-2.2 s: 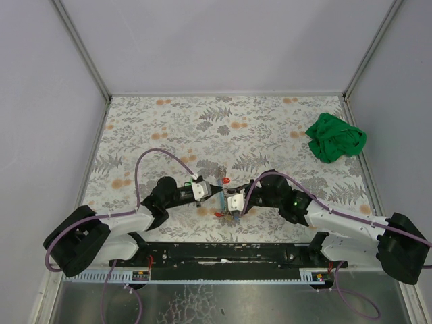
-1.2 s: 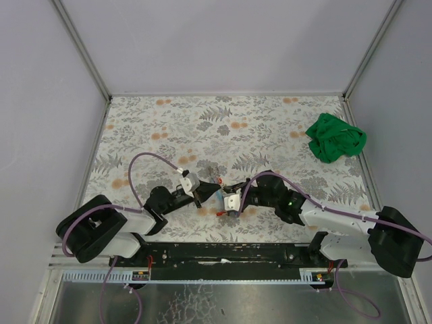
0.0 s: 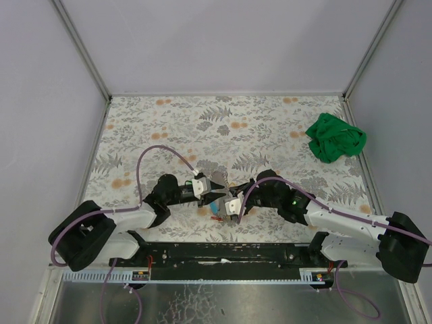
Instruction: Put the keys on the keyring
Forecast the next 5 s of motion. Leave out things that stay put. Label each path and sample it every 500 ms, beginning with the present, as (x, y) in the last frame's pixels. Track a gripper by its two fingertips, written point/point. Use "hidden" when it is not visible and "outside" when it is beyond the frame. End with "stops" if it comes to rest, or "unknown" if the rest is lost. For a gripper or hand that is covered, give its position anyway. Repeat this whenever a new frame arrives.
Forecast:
robot's left gripper: (226, 188)/(227, 193) (227, 189)/(228, 192) (228, 188)/(228, 188) (226, 185)/(226, 185) (226, 183)/(226, 183) (226, 183)/(226, 183) (226, 183)/(226, 183) (228, 183)/(228, 183) stops

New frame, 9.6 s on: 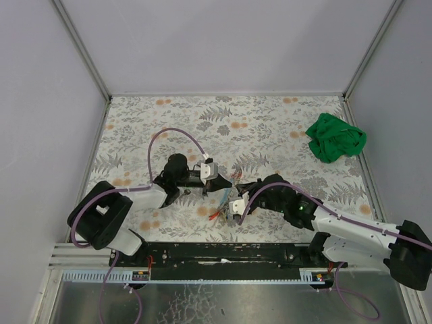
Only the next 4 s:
large keyring with blue handle and tagged keys: (229, 194) (230, 191) (232, 187) (238, 183) (242, 181) stops
robot's left gripper: (232, 185)/(232, 185) (229, 180)/(229, 180) (227, 175)/(227, 175) (231, 168)/(231, 168) (220, 156)/(224, 158) (183, 138)/(202, 145) (160, 145)/(180, 144) (150, 150)/(173, 151) (147, 151)/(170, 153)
robot's right gripper: (237, 185)/(237, 185) (234, 185)/(234, 185) (233, 179)/(233, 179) (242, 176)/(249, 167) (251, 173)/(262, 163) (260, 174)/(283, 162) (278, 170)/(305, 164) stops

